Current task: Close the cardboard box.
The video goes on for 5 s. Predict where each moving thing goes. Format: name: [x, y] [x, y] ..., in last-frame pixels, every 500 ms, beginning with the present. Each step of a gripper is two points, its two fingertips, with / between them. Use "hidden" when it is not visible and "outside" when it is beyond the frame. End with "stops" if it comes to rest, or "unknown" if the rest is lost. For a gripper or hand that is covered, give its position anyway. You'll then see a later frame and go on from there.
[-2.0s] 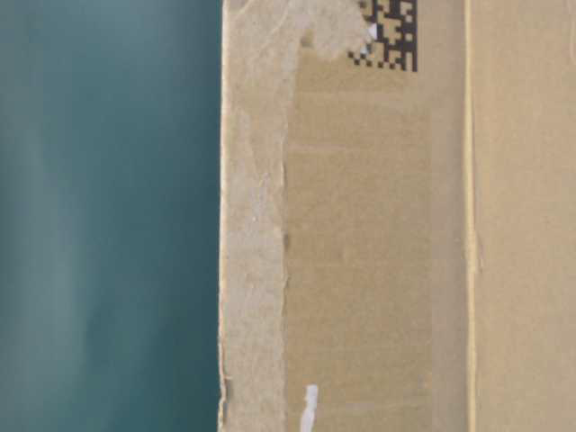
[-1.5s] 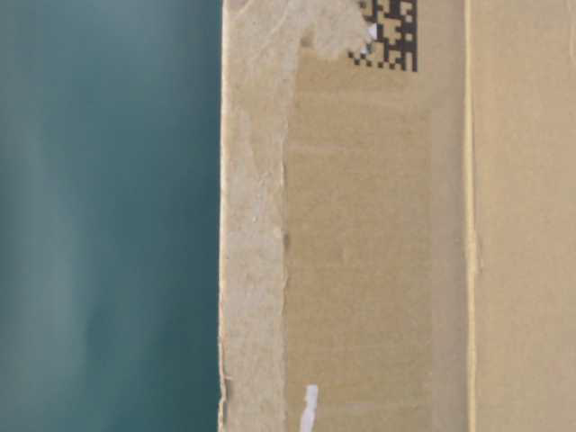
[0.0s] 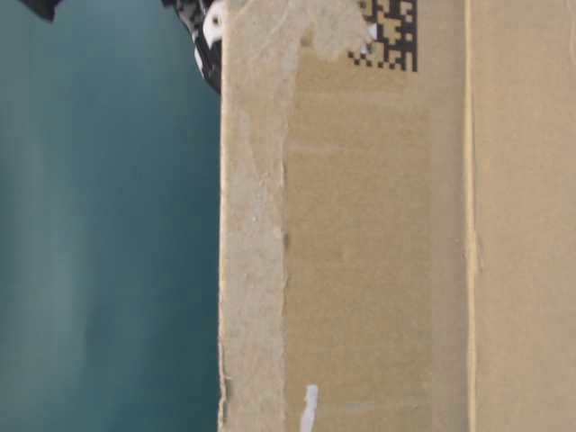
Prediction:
cardboard box: [399, 216] [399, 216] [399, 216] [399, 216] [399, 216] [399, 216] [399, 216] [398, 216] [396, 216] [431, 223] [445, 228]
left gripper: outside [347, 331]/[342, 331] [330, 256]/[326, 256] [335, 204]/[331, 203] [364, 192]/[358, 189] [365, 192]/[359, 189] [365, 193]/[359, 189] [365, 193]/[359, 189] [365, 193]/[359, 189] [366, 193]/[359, 188] [354, 193]/[346, 188]
right gripper: [275, 131]/[268, 136] [346, 165]/[341, 170] [366, 171]/[361, 175] [366, 171]/[361, 175] [351, 163]/[346, 168] [279, 126]/[272, 132] [254, 66]/[247, 71] [254, 16]/[246, 20] [248, 0]/[237, 0] [356, 43]/[343, 47] [420, 71]/[406, 78]

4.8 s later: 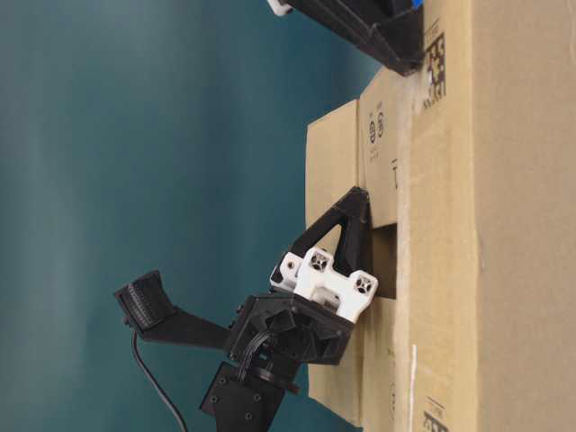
cardboard box: [452, 227] [436, 230] [436, 230] [436, 230] [439, 229] [445, 228] [461, 223] [469, 221] stops
left gripper: [366, 193]/[358, 188] [337, 193]/[329, 189] [237, 229]/[230, 225] [263, 249]/[258, 244] [294, 240]/[288, 235] [300, 224]/[295, 218] [337, 229]/[332, 222] [385, 277]/[377, 267] [395, 290]/[386, 280] [395, 295]/[386, 286] [335, 363]/[318, 354]
right gripper: [419, 68]/[406, 75] [420, 76]/[407, 82] [420, 77]/[406, 83] [419, 77]/[406, 84] [419, 78]/[406, 84] [419, 78]/[405, 84] [417, 81]/[403, 87] [406, 90]/[393, 96] [401, 97]/[388, 104] [398, 105]/[385, 111] [398, 107]/[385, 113]

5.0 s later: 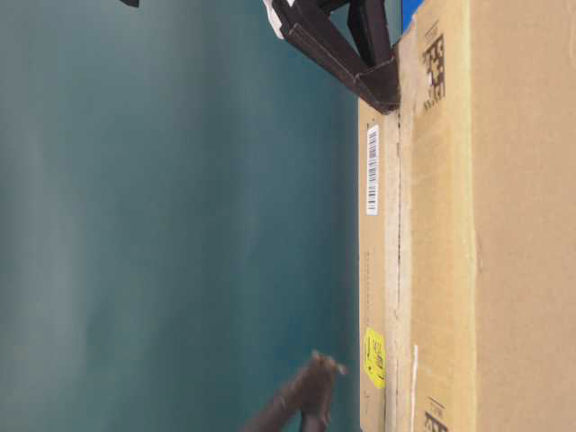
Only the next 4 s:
left gripper: [335, 364]/[318, 355] [406, 420]/[392, 411] [403, 421]/[389, 412] [400, 421]/[386, 413] [399, 419]/[386, 411] [399, 414]/[385, 406] stops

